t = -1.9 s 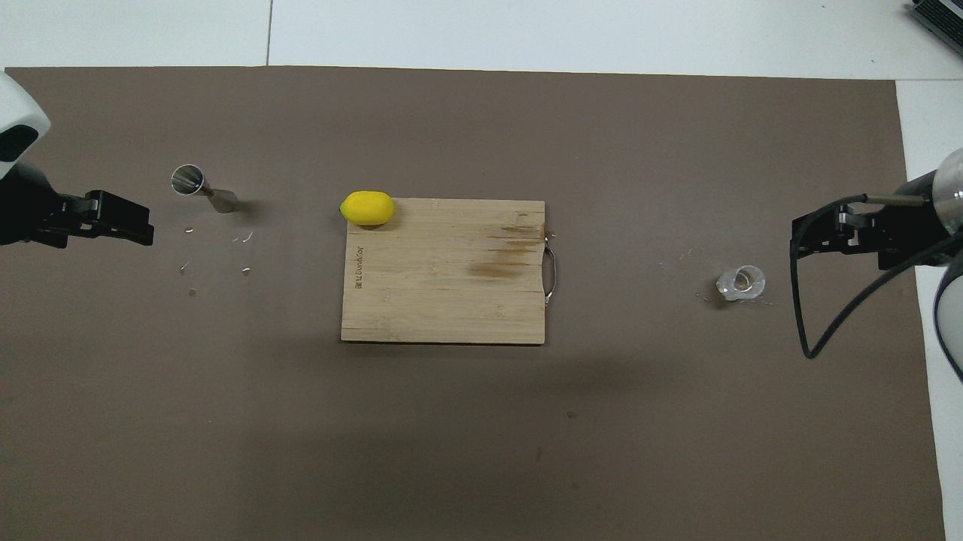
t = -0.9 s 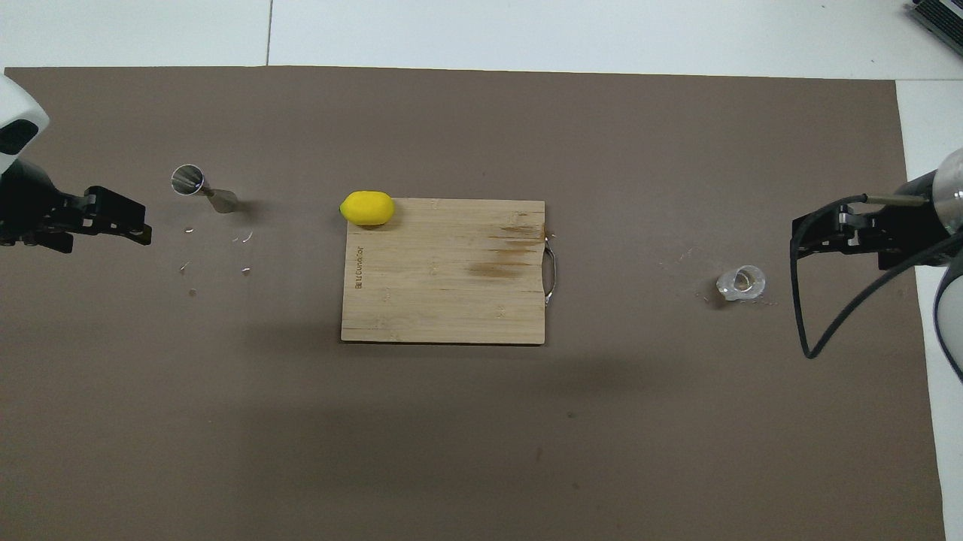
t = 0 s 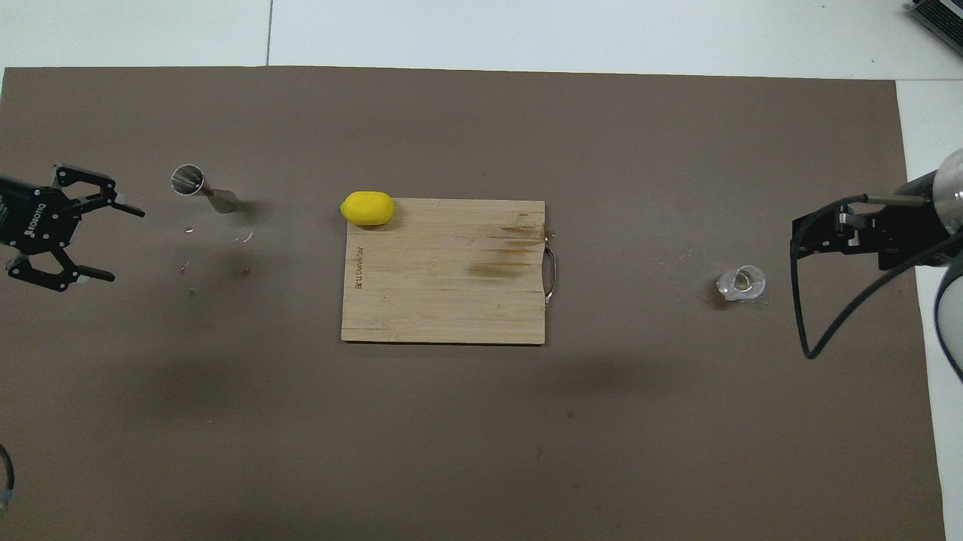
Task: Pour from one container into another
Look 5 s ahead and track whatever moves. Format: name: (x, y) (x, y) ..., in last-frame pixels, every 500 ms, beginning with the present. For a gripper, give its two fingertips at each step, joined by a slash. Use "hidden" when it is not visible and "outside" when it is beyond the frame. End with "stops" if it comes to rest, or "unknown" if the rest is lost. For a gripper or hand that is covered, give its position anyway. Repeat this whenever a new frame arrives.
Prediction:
metal jigger: (203, 189) (203, 189) (203, 189) (203, 189) (203, 189) (203, 189) (203, 189) (203, 189) (203, 189) (202, 186) (222, 168)
robot's left gripper: (139, 214)/(111, 274) (139, 185)/(145, 243) (131, 178)/(155, 226) (140, 159)/(170, 202) (162, 160)/(190, 203) (172, 160)/(202, 201) (174, 161)/(203, 201) (178, 161)/(204, 195) (178, 160)/(203, 194) (181, 163)/(201, 189) (183, 150)/(200, 172)
robot's right gripper: (880, 259)/(797, 249) (880, 259)/(797, 249) (880, 259)/(797, 249) (880, 259)/(797, 249) (880, 259)/(797, 249) (880, 259)/(797, 249) (880, 259)/(797, 249) (880, 259)/(797, 249) (887, 260)/(803, 249) (892, 265)/(810, 239) (852, 284)/(796, 220)

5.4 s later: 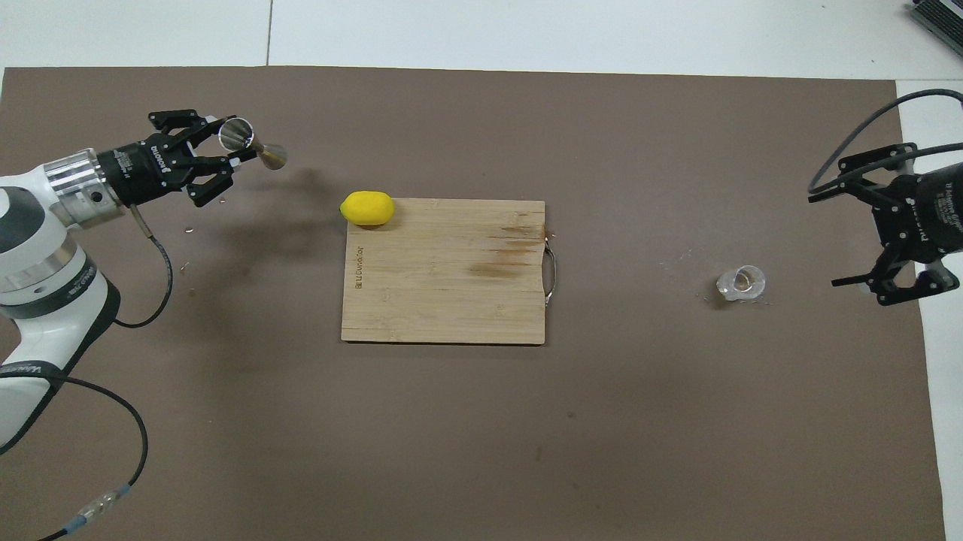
metal jigger: (251, 144) (382, 161) (474, 189) (503, 209) (513, 222) stops
small clear glass: (740, 283) (740, 283) (740, 283) (740, 283) (740, 283) (740, 283) (740, 283) (740, 282) (740, 281) (730, 261) (690, 227)
robot's left gripper: (241, 120)/(255, 147) (379, 139)/(387, 170) (478, 169)/(486, 200) (512, 190)/(522, 221) (512, 201)/(522, 231) (519, 207)/(530, 236) (517, 207)/(528, 236) (506, 200)/(523, 242) (486, 185)/(506, 238) (446, 173)/(456, 231) (367, 160)/(363, 221)
robot's right gripper: (837, 278)/(816, 202) (822, 282)/(813, 218) (808, 285)/(797, 229) (782, 298)/(771, 246) (758, 306)/(748, 256) (752, 309)/(741, 259) (745, 311)/(733, 261) (741, 310)/(730, 265) (734, 297)/(728, 270) (730, 277)/(726, 248) (685, 243)/(683, 213)

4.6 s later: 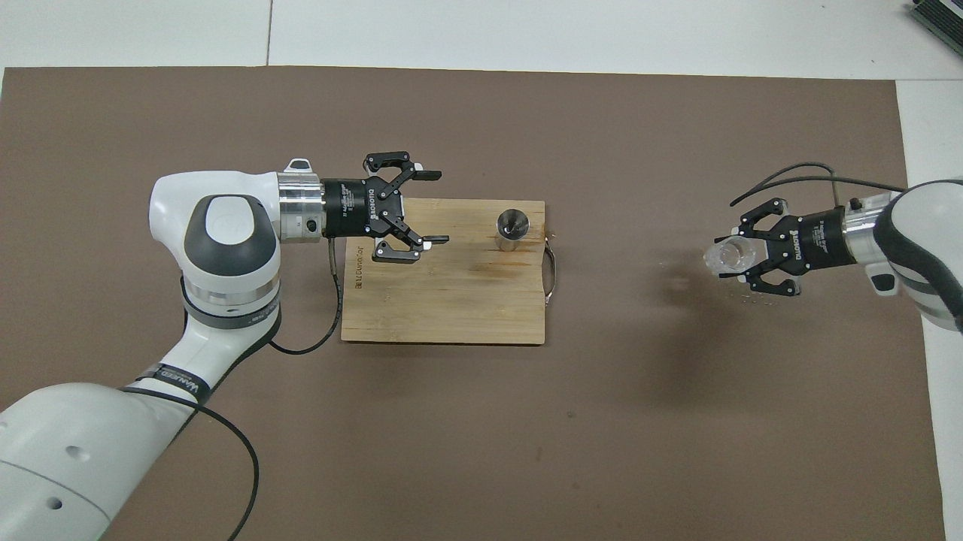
small clear glass: (728, 257) (683, 221) (619, 189) (575, 193) (548, 198) (540, 205) (534, 212) stops
robot's left gripper: (438, 175)/(445, 233) (356, 157)/(349, 219) (266, 102)/(239, 161) (212, 143)/(147, 165) (173, 236)/(95, 238) (141, 255)/(59, 254) (134, 251)/(51, 251) (133, 250)/(51, 251) (140, 249)/(58, 249) (128, 248)/(46, 249) (130, 237)/(49, 240)
robot's right gripper: (722, 273)/(717, 244) (675, 238)/(674, 207) (615, 212)/(617, 180) (575, 207)/(575, 175) (560, 215)/(557, 184) (555, 219)/(549, 187) stops

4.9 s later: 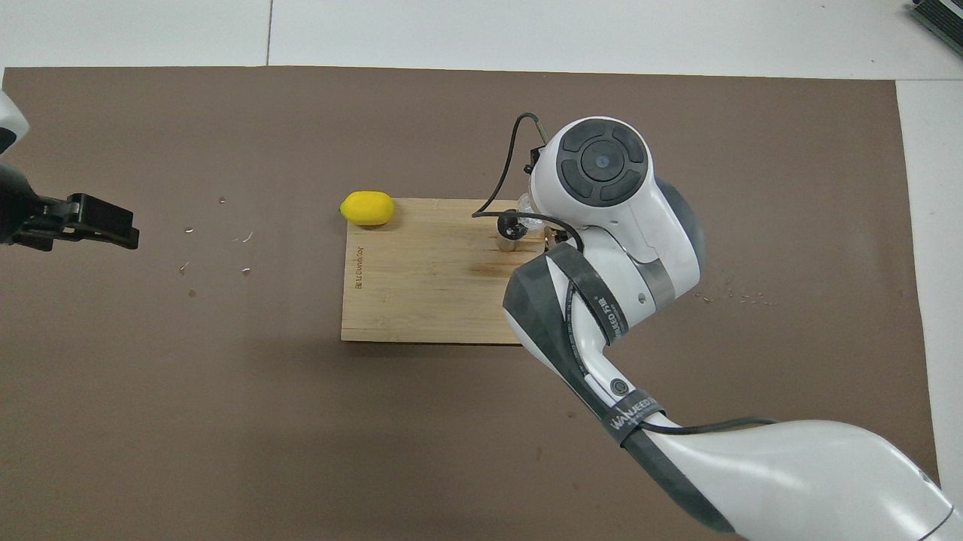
small clear glass: (531, 212) (530, 211) (543, 201) (581, 194) (642, 219) (674, 249) (673, 266) (672, 277) stops
robot's right gripper: (556, 220)/(545, 189) (552, 221)/(543, 190) (560, 215)/(555, 183) (584, 211)/(582, 180) (643, 235)/(641, 205) (672, 267)/(670, 239) (666, 283)/(664, 256) (663, 290)/(662, 263) (676, 296)/(675, 244) (710, 298)/(699, 244) (731, 303)/(693, 266)

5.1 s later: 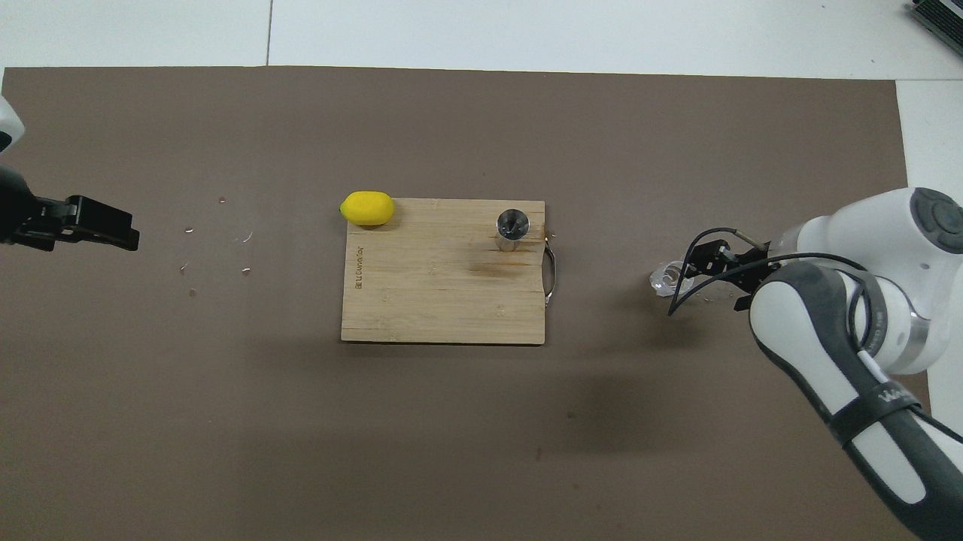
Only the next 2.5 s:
robot's right gripper: (735, 302)/(690, 272) (752, 293)/(694, 274) (835, 266)/(760, 248) (882, 254)/(797, 240) (886, 262)/(799, 254) (873, 270)/(789, 262)

